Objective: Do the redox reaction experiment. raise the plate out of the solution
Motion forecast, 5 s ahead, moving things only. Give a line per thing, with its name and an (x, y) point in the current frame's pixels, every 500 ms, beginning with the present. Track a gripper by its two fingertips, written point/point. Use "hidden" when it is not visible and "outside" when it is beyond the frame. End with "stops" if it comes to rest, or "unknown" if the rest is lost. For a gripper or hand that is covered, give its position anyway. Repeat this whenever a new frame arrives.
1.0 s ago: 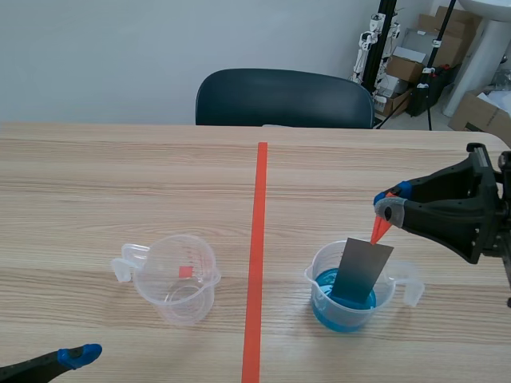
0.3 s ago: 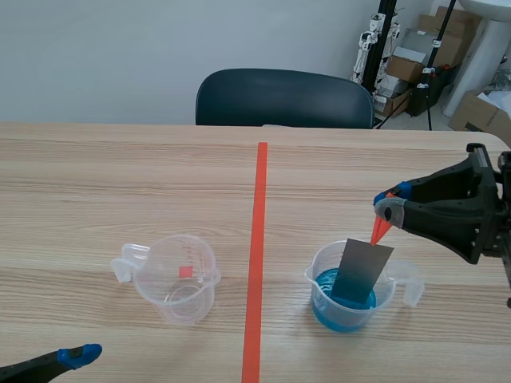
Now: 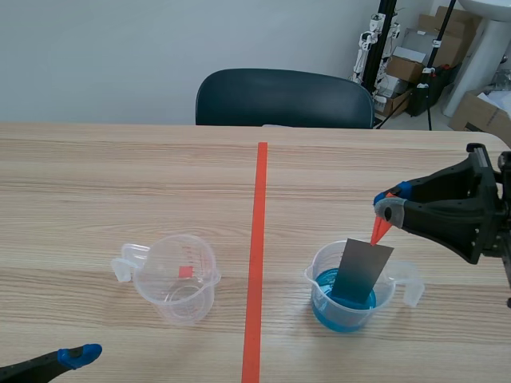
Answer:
gray metal plate: (359, 274) (359, 274) (359, 274) (374, 258) (378, 235) (394, 215) (410, 195) (419, 182) (420, 181) (419, 183) (417, 184)
red plastic clip: (384, 218) (384, 218) (384, 218) (408, 197) (421, 168) (449, 133) (477, 98) (493, 74) (493, 70) (487, 75) (482, 78)
robot's left gripper: (92, 360)/outside (92, 360)/outside (93, 358)/outside (91, 354)/outside (51, 338)/outside outside outside outside outside (68, 167)/(68, 167) (132, 186)/(132, 186)
robot's right gripper: (388, 202)/(388, 200) (388, 202)/(388, 200) (388, 202)/(388, 200) (414, 179)/(414, 178) (430, 149)/(430, 147) (449, 117)/(449, 115) (496, 70)/(495, 68) outside outside (505, 45)/(504, 45) (499, 39)/(498, 39)

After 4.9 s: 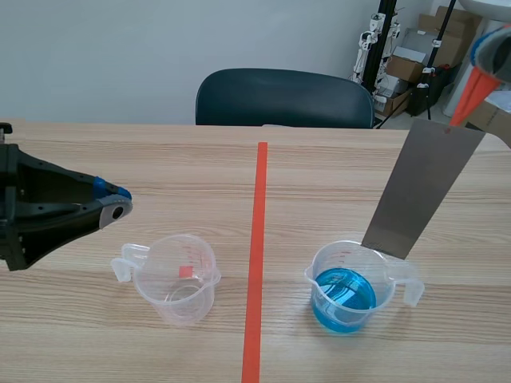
gray metal plate: (418, 185) (415, 180) (416, 180) (416, 175) stops
red plastic clip: (482, 79) (482, 73) (483, 72) (484, 65) (484, 65) (484, 65) (484, 63) (484, 63) (484, 66) (484, 66) (484, 61)
robot's left gripper: (122, 196)/(122, 196) (168, 180)/(168, 180) (198, 158)/(198, 158) (247, 168)/(247, 168) (255, 176)/(255, 176) stops
robot's right gripper: (498, 45)/(497, 44) (499, 38)/(499, 38) (500, 37)/(499, 37) (502, 30)/(502, 29) (502, 30)/(502, 29) (502, 30)/(502, 29) (503, 28)/(502, 28) (503, 28)/(502, 28) (503, 29)/(502, 28) (501, 33)/(501, 33) (504, 27)/(503, 26)

